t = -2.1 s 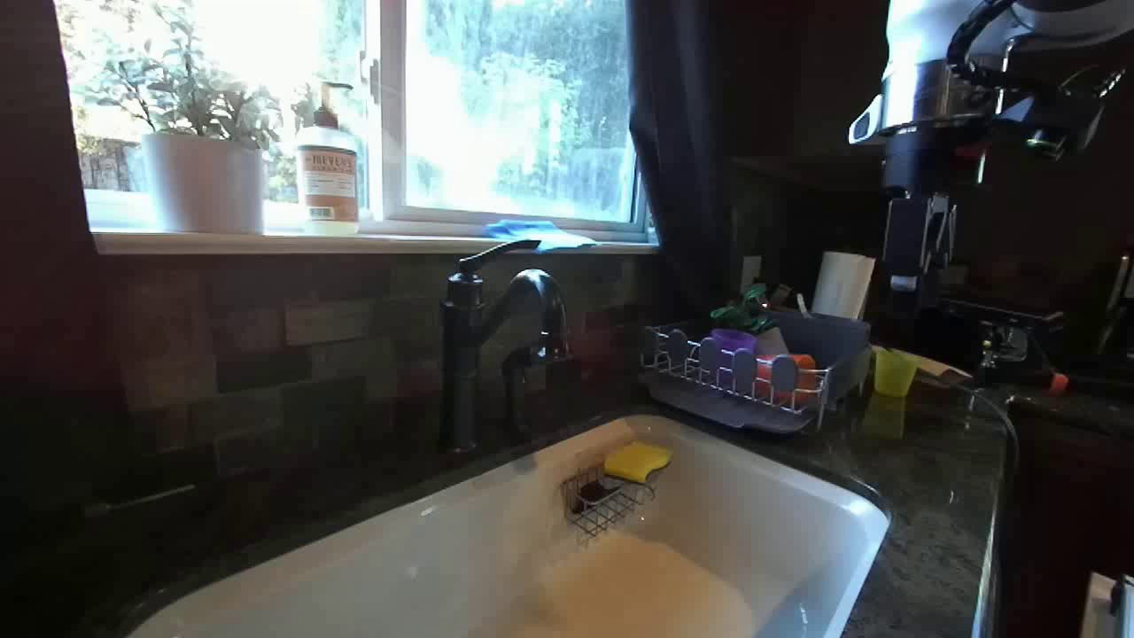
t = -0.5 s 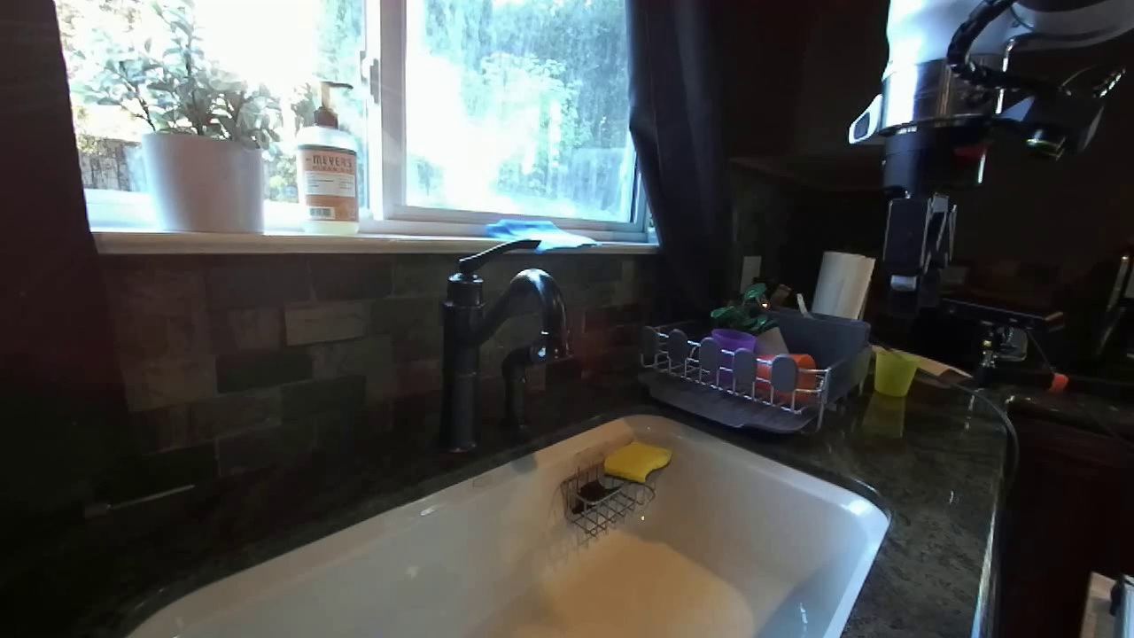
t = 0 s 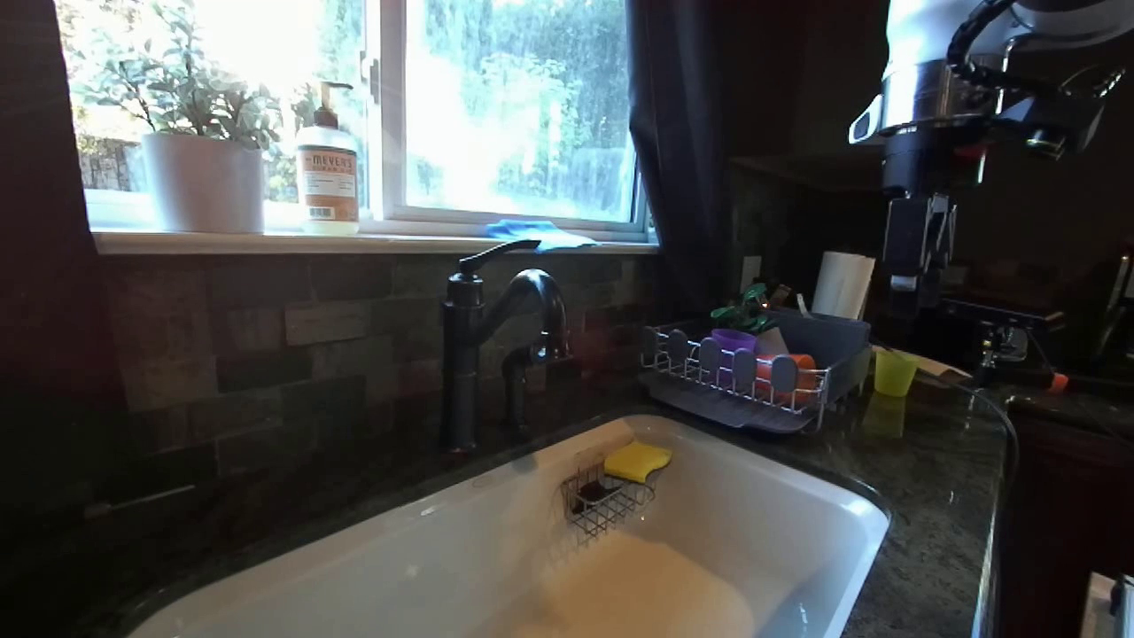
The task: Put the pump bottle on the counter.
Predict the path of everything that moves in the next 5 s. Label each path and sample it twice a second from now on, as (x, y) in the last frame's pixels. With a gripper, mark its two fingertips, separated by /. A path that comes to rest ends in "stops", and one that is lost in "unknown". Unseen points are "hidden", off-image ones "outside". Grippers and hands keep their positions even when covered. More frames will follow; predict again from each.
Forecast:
gripper: (922, 307)/(902, 319) (883, 290)/(859, 299) (777, 238)/(737, 237) (715, 192)/(671, 184) (711, 191)/(667, 183) (633, 158)/(596, 150) (552, 125)/(520, 114) (458, 83)/(423, 64) (402, 82)/(367, 61) (400, 93)/(363, 71) (358, 117)/(320, 104)

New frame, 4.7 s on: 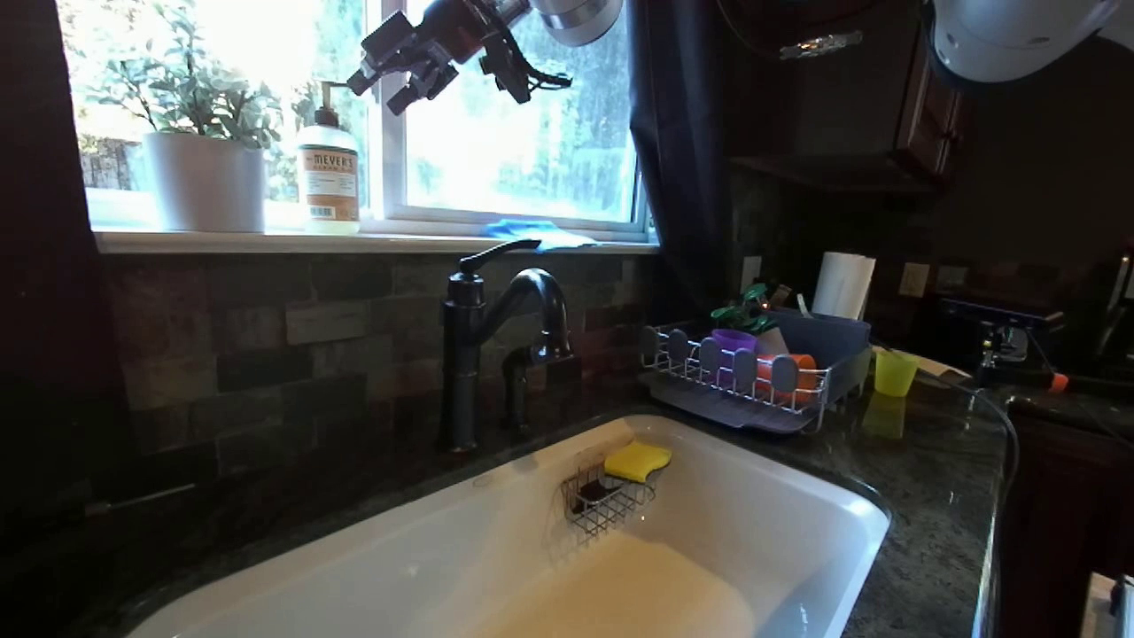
pump soap bottle with orange label: (328, 170) (328, 170) (328, 170) (328, 170) (328, 170) (328, 170) (329, 170) (331, 144) (333, 98) (368, 50) (384, 62)
gripper: (388, 110)/(352, 93) (341, 112)/(298, 101) (335, 108)/(289, 98) (337, 117)/(292, 108) (341, 120)/(299, 114) (327, 119)/(308, 117) (323, 119)/(306, 117) (327, 94)/(309, 92) (314, 36)/(294, 32) outside outside

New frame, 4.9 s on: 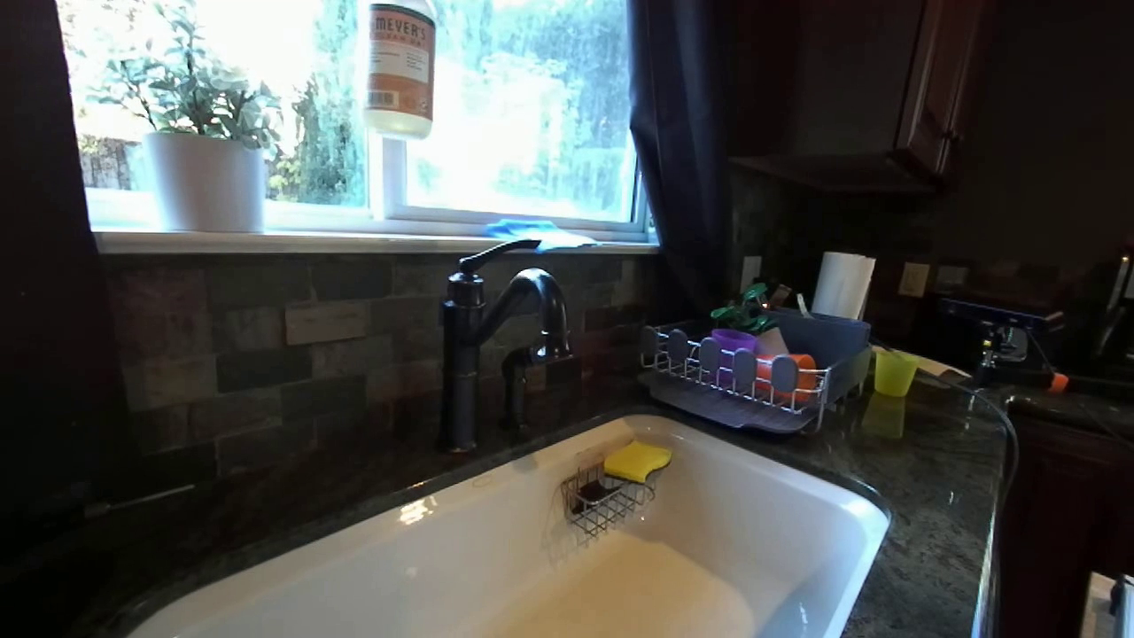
pump soap bottle with orange label: (402, 50) (267, 141) (205, 240) (85, 229) (39, 224) (31, 272) (40, 329) (28, 346) (10, 402) (12, 473) (69, 519)
gripper: outside (244, 42)/(213, 27) (185, 177)/(163, 174) (41, 144)/(12, 138) outside outside outside (4, 250)/outside outside outside (57, 417)/(4, 434)

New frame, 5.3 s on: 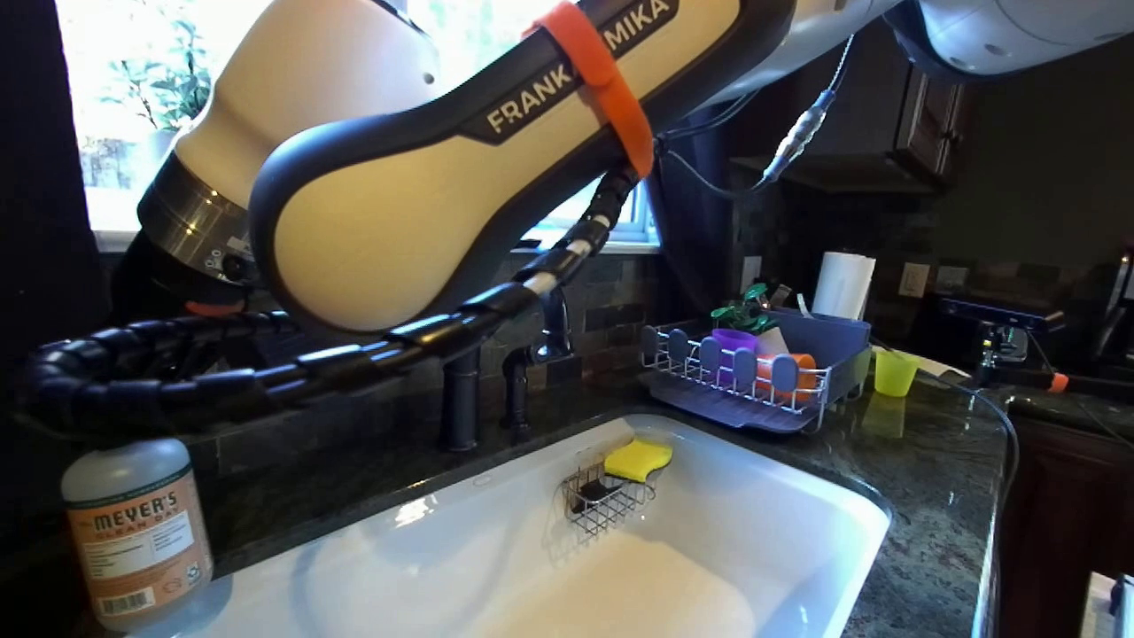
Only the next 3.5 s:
pump soap bottle with orange label: (136, 519) (184, 483) (165, 452) (101, 451) (82, 469) (62, 486) (73, 493) (90, 497)
gripper: (116, 421)/(73, 439) (159, 396)/(126, 415) (142, 363)/(109, 380) (91, 358)/(52, 373) (43, 367)/outside (49, 390)/(4, 404) (67, 395)/(25, 411) (77, 353)/outside

